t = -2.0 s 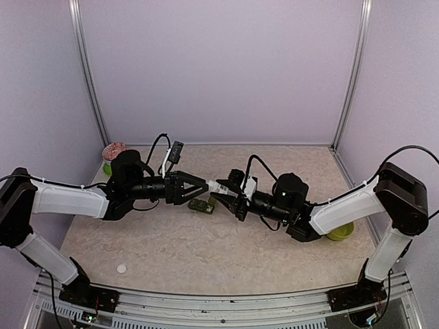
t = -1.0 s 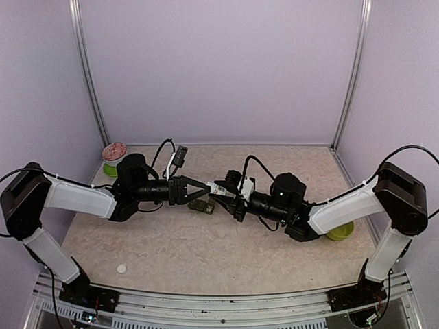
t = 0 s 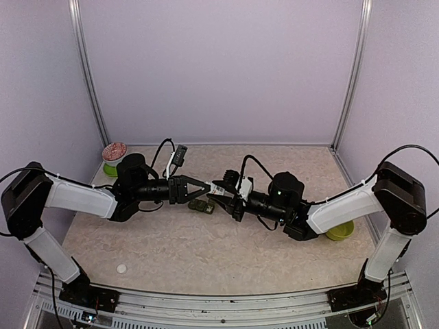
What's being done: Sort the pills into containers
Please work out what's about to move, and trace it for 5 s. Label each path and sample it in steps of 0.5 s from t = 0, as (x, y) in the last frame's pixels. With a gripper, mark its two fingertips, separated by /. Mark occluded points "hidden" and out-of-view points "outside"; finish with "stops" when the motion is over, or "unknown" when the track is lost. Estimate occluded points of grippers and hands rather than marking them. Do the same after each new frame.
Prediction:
small white pill bottle: (215, 188) (207, 186) (196, 193) (205, 218) (217, 232) (219, 232) hidden (219, 232) (219, 232) (219, 232) hidden
robot's left gripper: (209, 187)/(210, 188) (204, 185)/(206, 186) (187, 189)/(191, 190) (201, 213)/(206, 216) (215, 227)/(221, 232) (215, 228)/(224, 235) (204, 210)/(224, 223) (155, 195)/(180, 198) (118, 195)/(143, 189) (96, 198)/(120, 187) (99, 201)/(120, 189)
robot's right gripper: (208, 195)/(213, 185) (202, 207)/(216, 177) (212, 199)/(230, 170) (231, 178)/(256, 156) (235, 180)/(259, 159) (235, 182)/(260, 160) (233, 186)/(255, 163) (197, 194)/(214, 168) (148, 230)/(158, 203) (131, 245)/(139, 221) (133, 270)/(132, 245)

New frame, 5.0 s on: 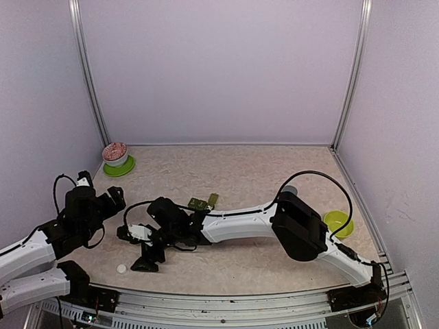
white bottle cap: (121, 269) (121, 269) (121, 264) (126, 243) (133, 223) (134, 221) stops
robot's left gripper: (99, 201)/(121, 189) (100, 203)/(122, 191) (100, 204)/(121, 192) (100, 204)/(121, 192) (102, 207)/(124, 196) (109, 215)/(129, 207) (116, 218)/(129, 211) (123, 217)/(133, 212) (125, 217)/(132, 213) (125, 221)/(132, 217) (131, 219)/(132, 218)
robot's right gripper: (133, 269)/(132, 244) (127, 281)/(125, 256) (121, 272)/(122, 247) (123, 254)/(131, 231) (150, 218)/(165, 200) (146, 203)/(161, 180) (164, 197)/(180, 170) (170, 190)/(188, 163) stops

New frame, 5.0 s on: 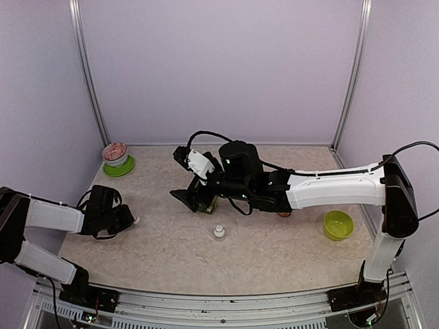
white bottle cap: (136, 220) (145, 221) (158, 223) (171, 225) (183, 227) (184, 230) (185, 232) hidden (164, 243) (168, 265) (163, 275)
robot's left gripper: (131, 219)/(132, 219) (141, 220)/(141, 220) (158, 222)/(158, 222) (174, 220)/(174, 220) (181, 225)/(181, 225) (184, 227)/(184, 227) (181, 230)/(185, 228) (158, 198)/(170, 193) (133, 194)/(150, 186) (122, 194)/(140, 184) (130, 203)/(149, 196)
robot's right gripper: (172, 192)/(190, 165) (175, 209)/(185, 177) (185, 233)/(184, 203) (188, 244)/(179, 218) (187, 239)/(181, 224) (187, 234)/(183, 226) (186, 235)/(185, 231) (175, 232)/(174, 228) (163, 242)/(162, 237) (172, 254)/(170, 248) (183, 259)/(179, 248)

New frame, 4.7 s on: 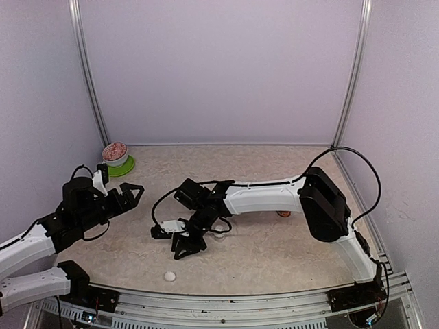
white bottle cap: (169, 276) (158, 274) hidden hidden hidden hidden hidden hidden (168, 256) (168, 256) hidden
robot's left gripper: (124, 197)/(142, 188) (135, 211)/(154, 205) (149, 242)/(172, 242) (164, 262)/(182, 267) (159, 264)/(174, 269) (159, 266)/(169, 270) (164, 268)/(166, 269) (164, 265)/(165, 265) (158, 252)/(167, 255) (159, 251)/(173, 255) (165, 254)/(176, 258)
robot's right gripper: (177, 258)/(175, 251) (182, 259)/(177, 246) (185, 250)/(178, 232) (202, 214)/(199, 193) (205, 209)/(203, 188) (205, 211)/(203, 190) stops

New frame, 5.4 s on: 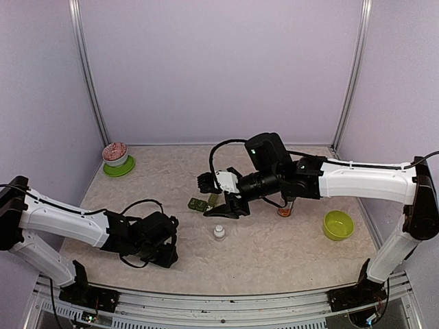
white bottle cap: hidden (193, 239) (196, 242) (197, 243) (196, 244) (197, 246) (197, 248) (194, 248) (188, 242) (193, 226) (196, 220)
robot's left gripper: (168, 255)/(176, 258) (186, 243)/(194, 245) (195, 235)/(199, 237) (198, 239)/(198, 242) (198, 239)/(197, 241) (198, 241)/(196, 244) (200, 245)/(198, 247) (200, 242)/(196, 246) (177, 211)/(179, 223) (174, 214)/(179, 229) (190, 220)/(194, 232)
robot's right gripper: (205, 214)/(202, 192) (208, 225)/(204, 202) (217, 239)/(209, 216) (213, 242)/(205, 220) (206, 252)/(197, 233) (202, 254)/(194, 240) (198, 252)/(193, 244) (196, 252)/(194, 247) (186, 249)/(184, 245) (196, 229)/(194, 226) (198, 219)/(197, 216)

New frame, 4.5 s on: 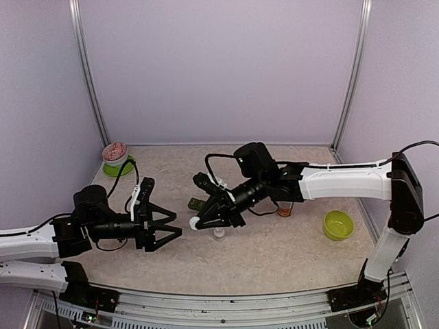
white bottle cap: (195, 223) (196, 219) (196, 217) (198, 218) (197, 215) (196, 213) (200, 217) (205, 217) stops
robot's left gripper: (176, 216)/(181, 231) (190, 221)/(194, 232) (193, 215)/(197, 224) (195, 218)/(197, 222) (195, 218)/(196, 220) (191, 212)/(192, 214) (197, 218)/(198, 219) (202, 216)/(202, 216) (204, 218)/(204, 218) stops
robot's right gripper: (196, 227)/(195, 224) (198, 220)/(197, 217) (199, 221)/(198, 218) (199, 222)/(199, 219) (200, 223)/(199, 217) (201, 216)/(202, 204) (216, 227)/(216, 198) (212, 235)/(212, 207) (209, 228)/(210, 206) stops

